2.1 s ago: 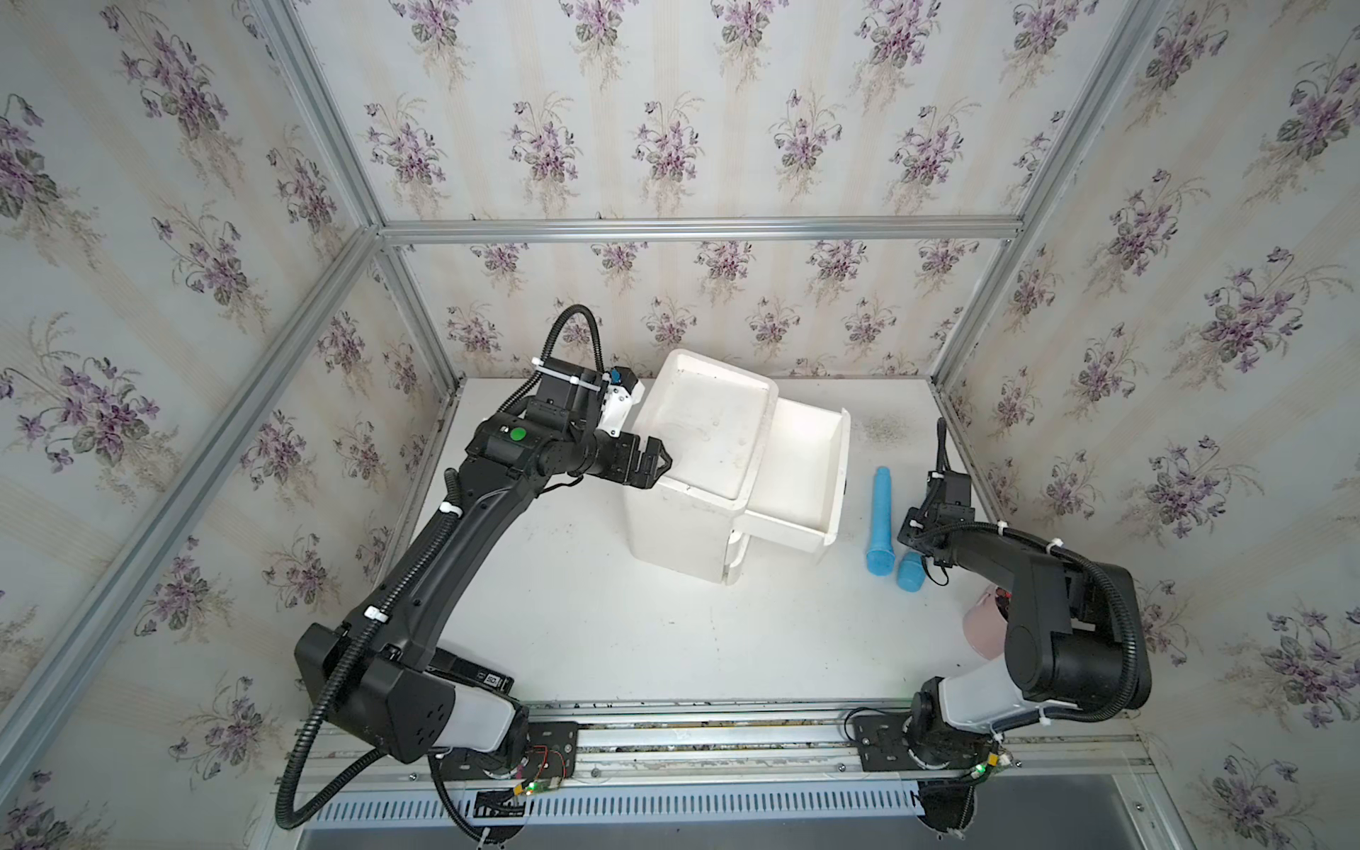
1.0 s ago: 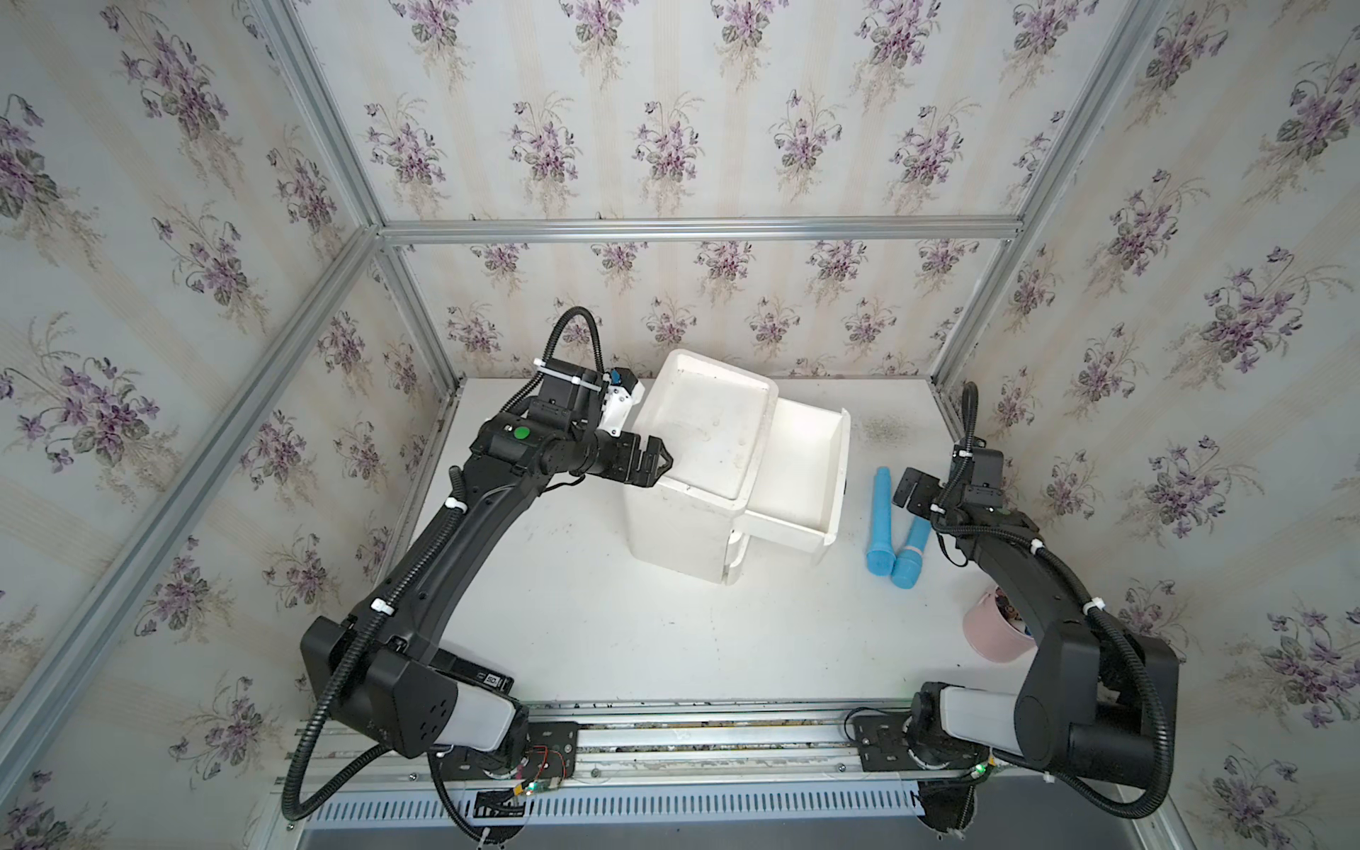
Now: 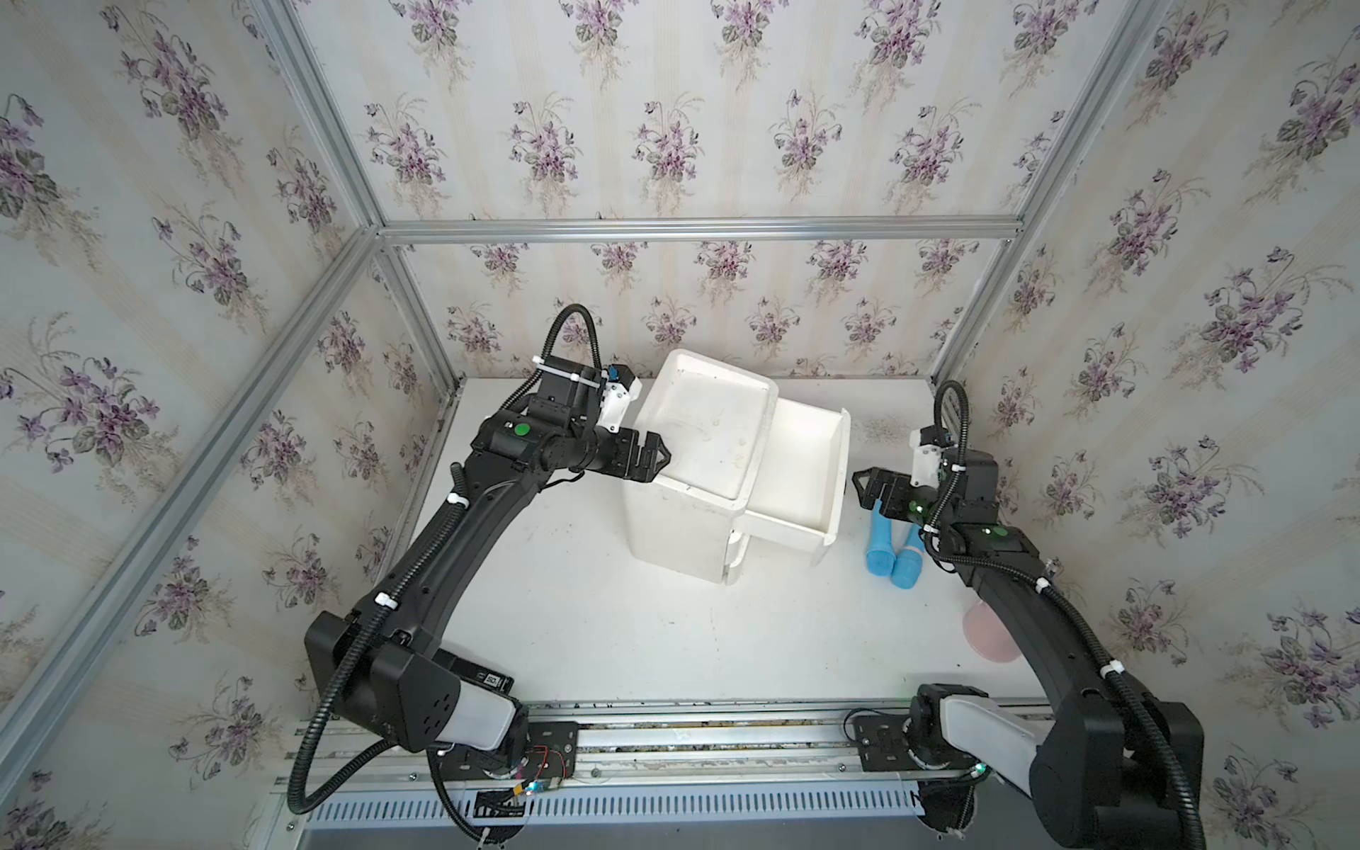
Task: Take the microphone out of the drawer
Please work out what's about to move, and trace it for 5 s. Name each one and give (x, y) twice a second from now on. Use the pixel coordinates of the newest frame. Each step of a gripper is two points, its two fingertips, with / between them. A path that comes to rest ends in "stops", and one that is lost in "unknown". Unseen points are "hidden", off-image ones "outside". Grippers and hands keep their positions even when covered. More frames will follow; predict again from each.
white plastic drawer: (795, 476) (795, 476) (795, 476) (770, 470) (729, 460) (706, 454) (700, 453) (699, 453) (706, 454) hidden hidden
robot's left gripper: (619, 447)/(668, 458) (615, 446)/(665, 456) (625, 438)/(673, 446) (631, 444)/(679, 451) (634, 447)/(681, 454) (631, 449)/(679, 456) (630, 451)/(678, 458) (632, 442)/(680, 449) (645, 420)/(693, 427) (660, 426)/(706, 445) (629, 417)/(680, 436)
robot's right gripper: (856, 476)/(903, 486) (850, 474)/(895, 482) (847, 485)/(891, 492) (817, 477)/(858, 478) (775, 471)/(813, 470) (757, 467)/(794, 467) (774, 471)/(809, 475) (781, 480)/(807, 487) (781, 488)/(801, 494) (794, 496)/(808, 506) (764, 521)/(783, 518)

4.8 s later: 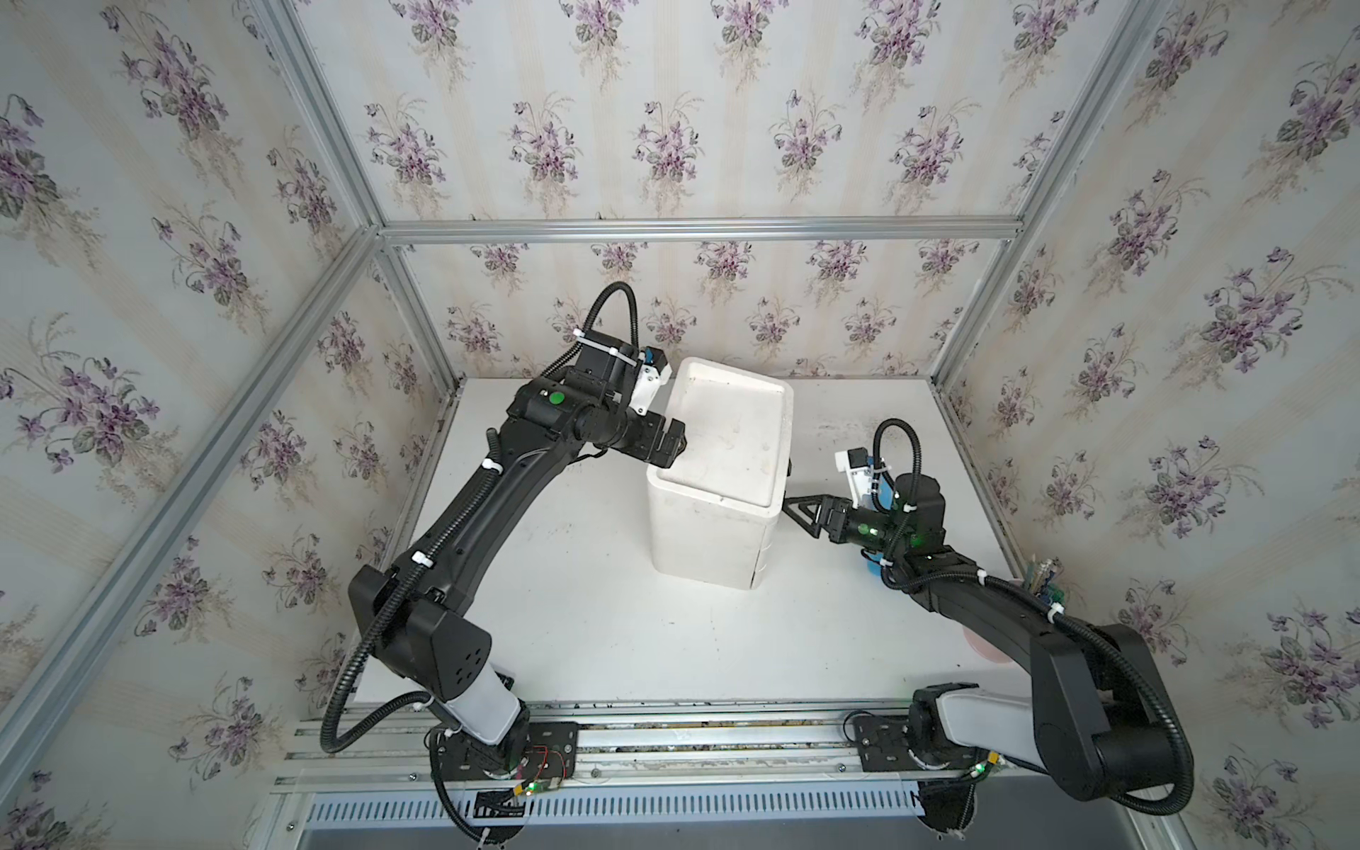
white plastic drawer: hidden (706, 491) (706, 491) (706, 492) (708, 493) (711, 493) (712, 493) (712, 493) (715, 495) (720, 497) (736, 504)
robot's left gripper: (633, 426)/(684, 445) (629, 417)/(680, 435) (630, 429)/(661, 441) (630, 432)/(647, 439) stops
robot's right gripper: (781, 503)/(798, 505) (746, 530)/(768, 526) (768, 514)/(790, 517) (769, 512)/(790, 516) (768, 522)/(787, 522) (765, 517)/(775, 516) (760, 513)/(764, 513) (758, 519)/(760, 519) (760, 516)/(761, 516) (772, 519)/(772, 519) (791, 527)/(791, 527)

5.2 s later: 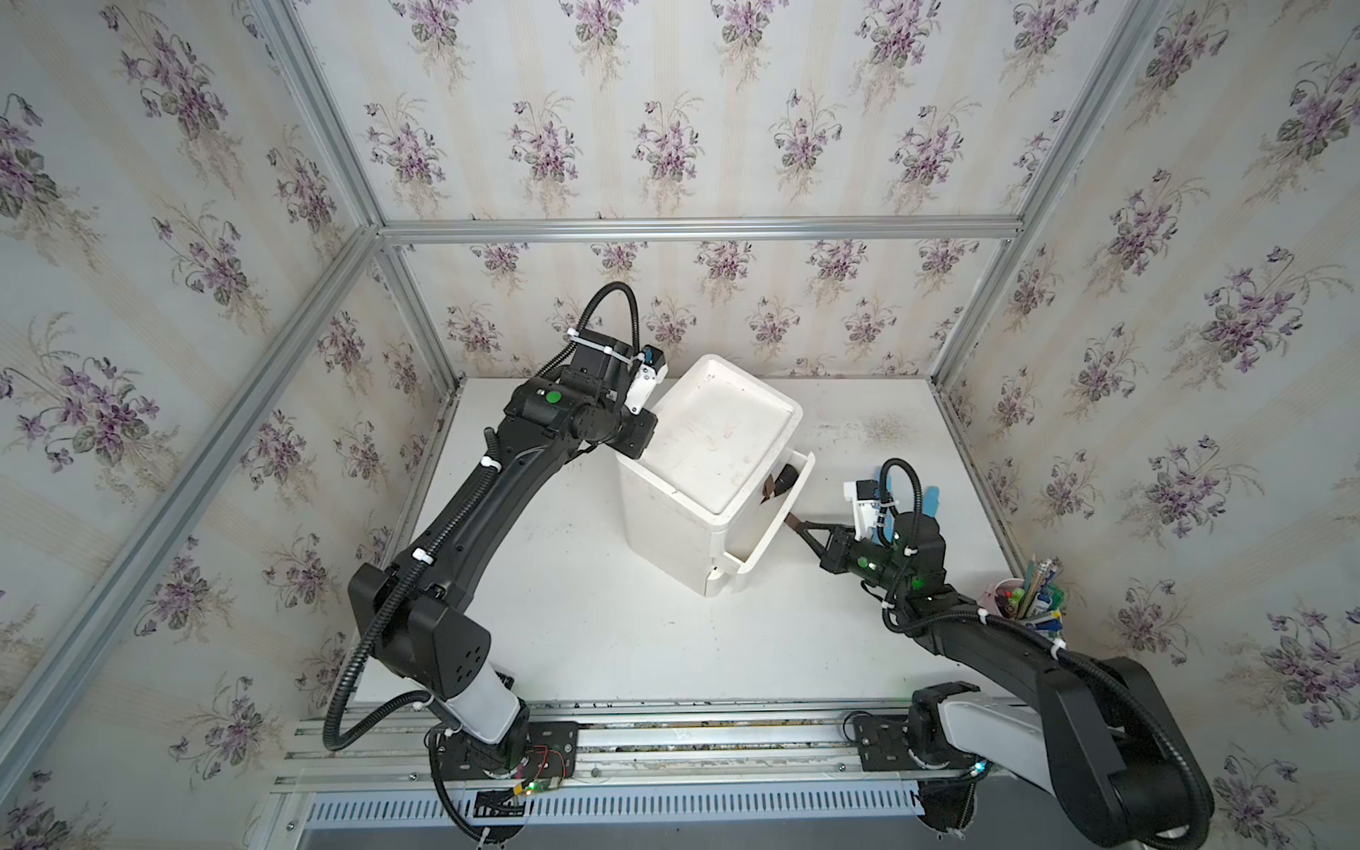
white drawer cabinet: (706, 474) (710, 472) (682, 467) (678, 466) stops
white plastic drawer: (714, 463) (718, 461) (691, 457) (686, 456) stops
robot's left gripper: (641, 428)/(649, 432) (641, 427)/(649, 431) (616, 427)/(625, 431) (607, 428)/(616, 432) stops
robot's right gripper: (800, 527)/(801, 527) (816, 530)/(817, 530) (808, 532)/(810, 532) (777, 501)/(794, 502) (746, 488)/(788, 488) (764, 492)/(814, 491) (791, 497)/(845, 495) (807, 493)/(864, 489) (767, 479)/(810, 473) (754, 492)/(779, 489) (756, 503)/(785, 502)

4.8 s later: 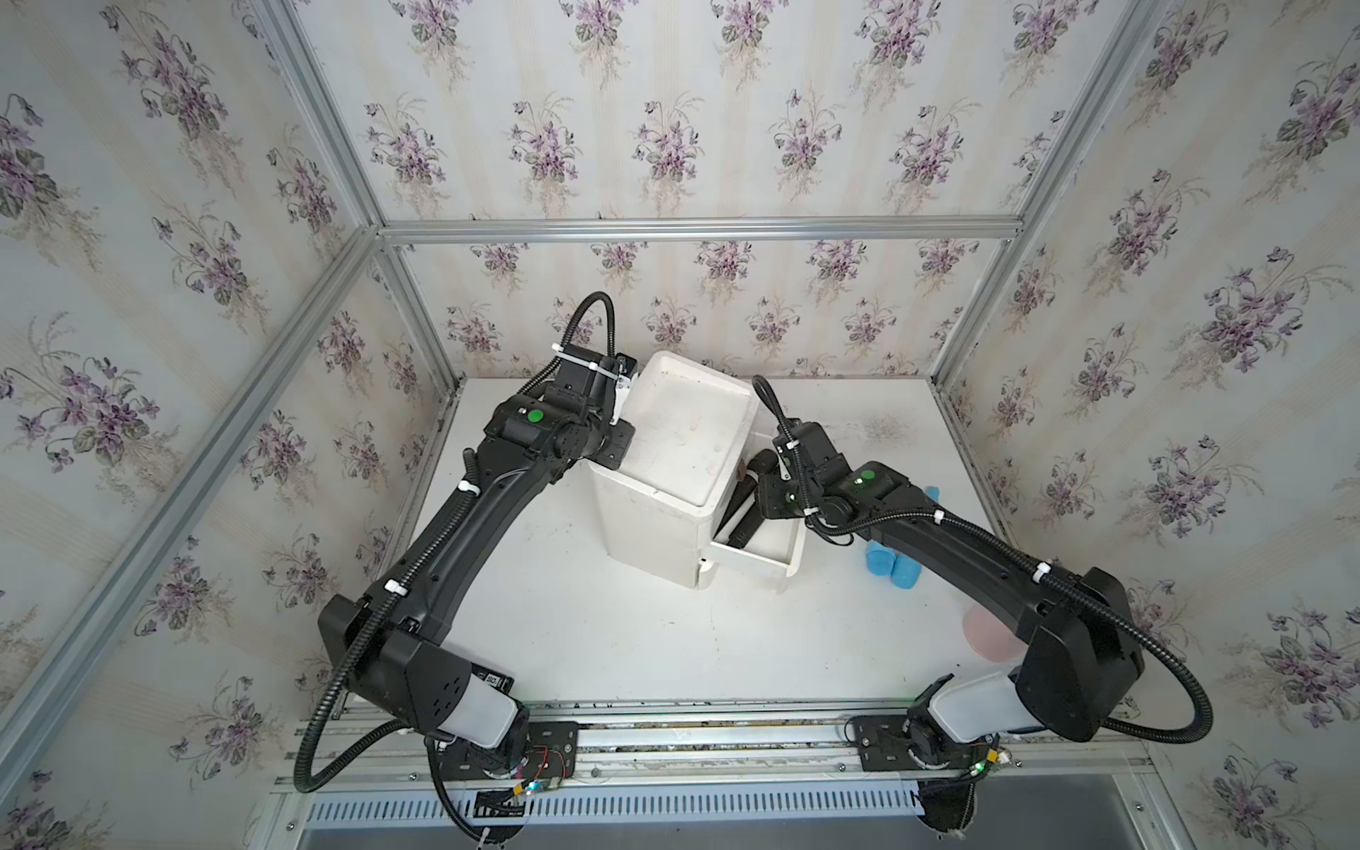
black microphone: (759, 504) (750, 501) (746, 495) (742, 488) (744, 481) (760, 478) (786, 461) (826, 487) (852, 509) (854, 524) (866, 527)
robot's right gripper: (758, 494)/(786, 493) (743, 501)/(771, 501) (739, 494)/(764, 496) (738, 490)/(760, 492) (739, 482)/(753, 484) (752, 471)/(768, 472) (780, 443)/(796, 443) (848, 463)/(864, 466) (837, 502)/(852, 506) (851, 520)/(865, 524) (863, 518)/(877, 524)

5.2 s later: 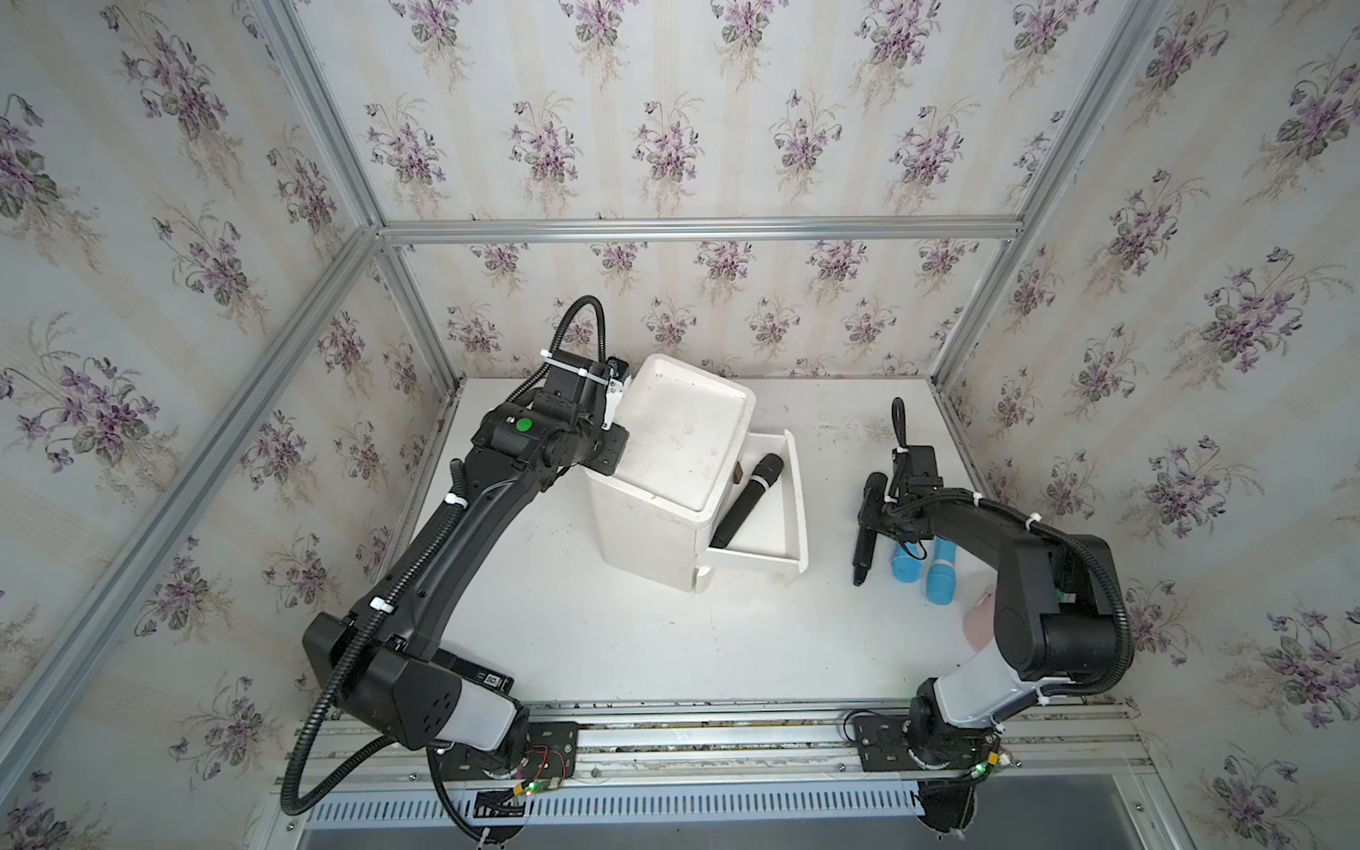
white drawer cabinet: (667, 472) (667, 472) (667, 472) (667, 459) (666, 446) (665, 433) (667, 438) (672, 445) (680, 454) (688, 462) (686, 472)
white plastic drawer: (676, 461) (676, 461) (676, 461) (674, 448) (673, 436) (672, 423) (673, 427) (679, 434) (688, 443) (697, 452) (695, 461)
white plastic drawer: (757, 504) (757, 504) (757, 504) (754, 489) (752, 475) (750, 461) (753, 466) (758, 475) (765, 488) (772, 501) (765, 520)
black microphone: (869, 527) (854, 525) (837, 518) (816, 519) (795, 520) (773, 521) (758, 521) (759, 521) (771, 522) (778, 523) hidden
black microphone with white band: (746, 499) (746, 499) (746, 499) (744, 484) (743, 470) (742, 455) (745, 461) (752, 470) (761, 482) (771, 495) (767, 513)
blue microphone: (905, 529) (890, 525) (878, 521) (881, 521) stops
robot's left gripper: (602, 436)/(611, 441) (601, 437)/(611, 441) (601, 437)/(611, 441) (605, 431)/(614, 435) (612, 410)/(621, 415) (603, 399)/(613, 403) (606, 404)/(615, 408) (608, 406)/(617, 410) (607, 411)/(617, 414) (622, 419)/(631, 423) (607, 424)/(617, 428)
robot's right gripper: (862, 515)/(881, 523) (858, 477)/(893, 490) (798, 430)/(842, 438) (769, 404)/(813, 405) (781, 441)/(827, 441) (791, 478)/(839, 479) (775, 446)/(804, 447) (782, 450)/(785, 450) (787, 460)/(793, 461) (821, 477)/(828, 478) (793, 492)/(799, 494)

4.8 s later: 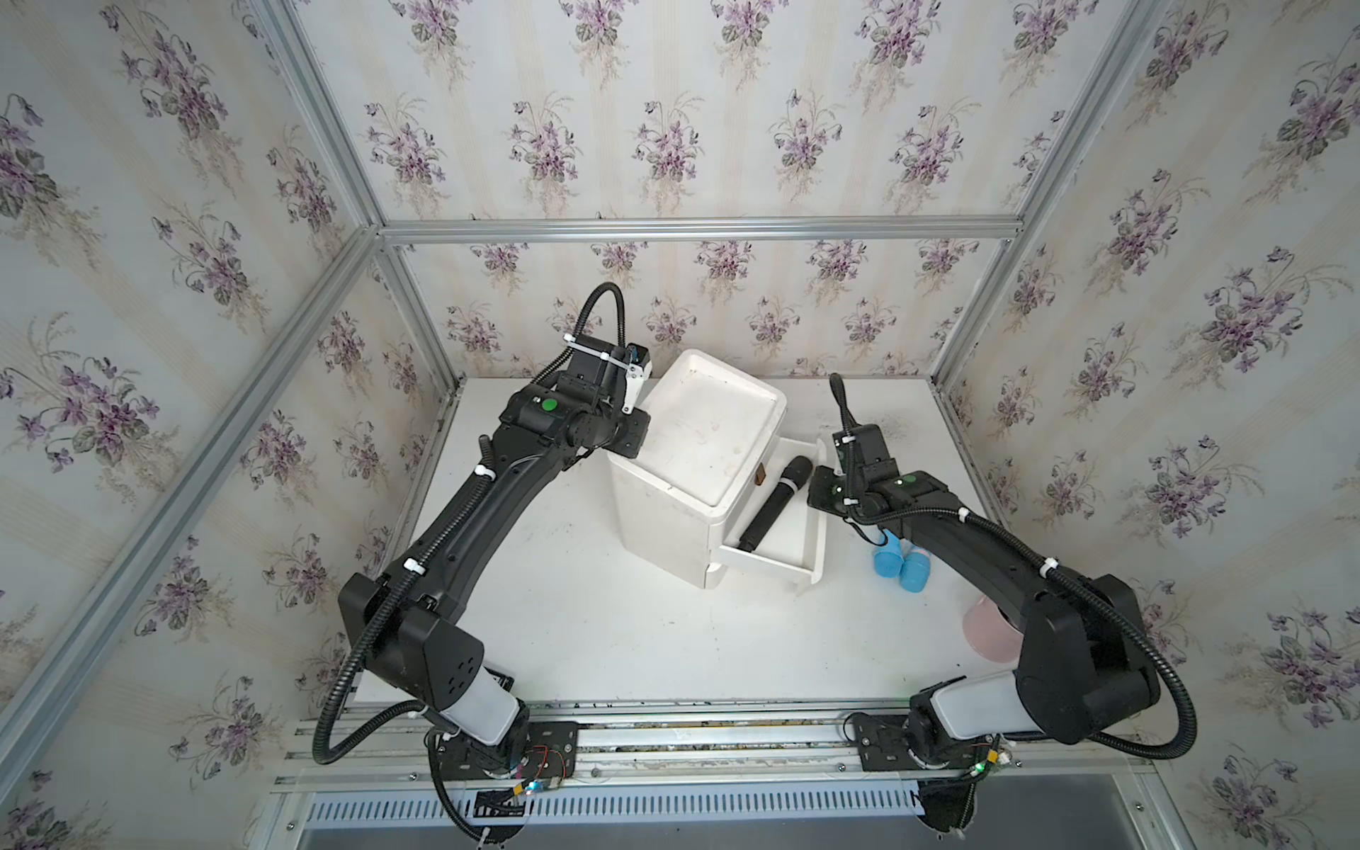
white drawer cabinet: (695, 467) (674, 478) (660, 469) (647, 461) (644, 459) (642, 459) (635, 456) (632, 455) (636, 447) stops
white plastic drawer: (703, 457) (682, 467) (667, 458) (651, 450) (648, 448) (646, 448) (640, 445) (636, 444) (642, 436) (648, 431) (650, 429)
white plastic drawer: (776, 510) (750, 535) (729, 529) (693, 529) (684, 529) (684, 529) (679, 529) (677, 529) (694, 507) (720, 477) (727, 465)
black microphone: hidden (848, 523) (862, 527) (859, 532) (843, 532) (831, 528) (824, 522) (812, 519) (795, 515) (766, 517) (746, 521)
black microphone with white band: (776, 504) (754, 527) (733, 519) (701, 518) (693, 518) (693, 518) (688, 518) (685, 518) (704, 500) (723, 472) (729, 461)
robot's left gripper: (624, 422)/(633, 426) (601, 425)/(612, 431) (601, 420)/(612, 426) (608, 384)/(617, 388) (599, 406)/(610, 411) (568, 424)/(586, 431) (570, 386)/(589, 390) (562, 374)/(587, 379) (573, 379)/(590, 384) (576, 418)/(590, 422) (581, 419)/(590, 422)
robot's right gripper: (814, 490)/(820, 492) (794, 517)/(800, 520) (784, 520)/(790, 523) (761, 476)/(796, 495) (748, 505)/(785, 507) (737, 512)/(778, 505) (727, 580)/(765, 565) (715, 576)/(752, 565) (718, 584)/(754, 573) (722, 560)/(756, 556) (784, 509)/(818, 521)

